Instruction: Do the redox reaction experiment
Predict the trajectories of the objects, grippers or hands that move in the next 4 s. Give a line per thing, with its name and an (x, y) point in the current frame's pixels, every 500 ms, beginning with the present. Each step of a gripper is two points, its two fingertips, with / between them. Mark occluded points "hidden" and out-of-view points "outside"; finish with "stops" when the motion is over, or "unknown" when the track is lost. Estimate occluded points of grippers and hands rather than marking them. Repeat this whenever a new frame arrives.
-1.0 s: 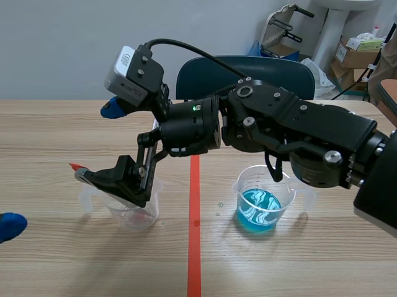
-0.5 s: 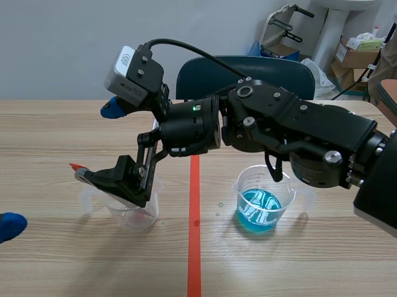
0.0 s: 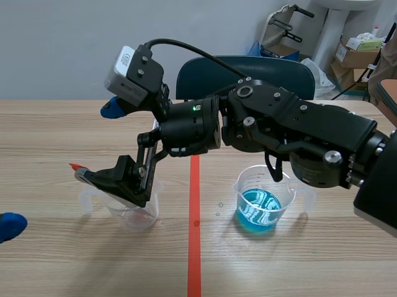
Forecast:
red spatula with grey label: (111, 192) (111, 192) (111, 192) (110, 193) (107, 198) (104, 204) (102, 207) stops
robot's left gripper: (15, 230)/outside (15, 230)/outside (15, 230)/outside (15, 230)/outside (15, 229)/outside outside outside outside outside
robot's right gripper: (83, 166)/(108, 112) (83, 166)/(108, 112) (82, 165)/(107, 110) (81, 164)/(107, 110) (76, 128)/(109, 79) (128, 111)/(169, 61) (225, 114)/(273, 70) (272, 147)/(328, 100) (296, 137)/(360, 93)

